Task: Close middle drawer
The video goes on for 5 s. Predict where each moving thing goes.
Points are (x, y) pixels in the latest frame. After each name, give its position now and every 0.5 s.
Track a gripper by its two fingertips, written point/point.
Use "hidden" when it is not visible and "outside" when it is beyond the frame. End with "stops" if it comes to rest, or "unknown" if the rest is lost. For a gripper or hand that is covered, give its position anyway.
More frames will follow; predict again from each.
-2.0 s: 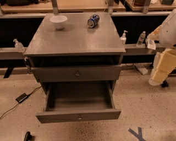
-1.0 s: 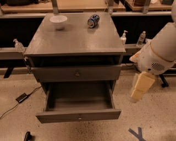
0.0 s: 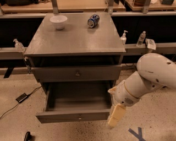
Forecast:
robot gripper with yellow fingers: (108, 91)/(109, 128) (107, 94)/(109, 130) (102, 99)/(106, 134) (97, 106)/(102, 138) (92, 112)/(97, 140) (87, 120)/(89, 140) (83, 128)/(84, 140) (83, 133)/(84, 135) (84, 132)/(85, 134) (86, 129)/(88, 130) (90, 123)/(91, 124)

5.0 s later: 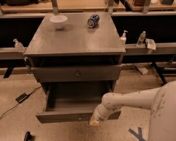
gray wooden drawer with knob: (79, 102) (79, 101) (79, 100) (79, 99) (79, 97) (79, 96) (79, 94) stops
robot gripper with yellow fingers: (90, 123)/(91, 124) (92, 118)/(93, 119) (93, 115)/(94, 116) (94, 111)/(95, 113) (94, 109)/(95, 111) (95, 105)/(96, 107) (96, 102)/(97, 103) (95, 102)/(96, 103) (93, 102)/(94, 104) (90, 102)/(91, 104) (89, 101)/(90, 103)

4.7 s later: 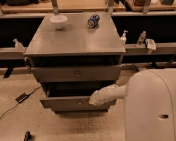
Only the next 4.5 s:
gray wooden drawer with knob: (79, 94) (79, 94) (79, 93) (79, 93) (79, 92) (79, 91) stops
robot gripper with yellow fingers: (89, 102)/(90, 104) (90, 101)/(91, 103) (90, 100)/(91, 101) (90, 99)/(91, 100) (90, 97)/(91, 99) (91, 95)/(92, 97) (91, 94)/(93, 96) (92, 94)/(93, 95) (94, 95)/(95, 96) (96, 95)/(96, 97)

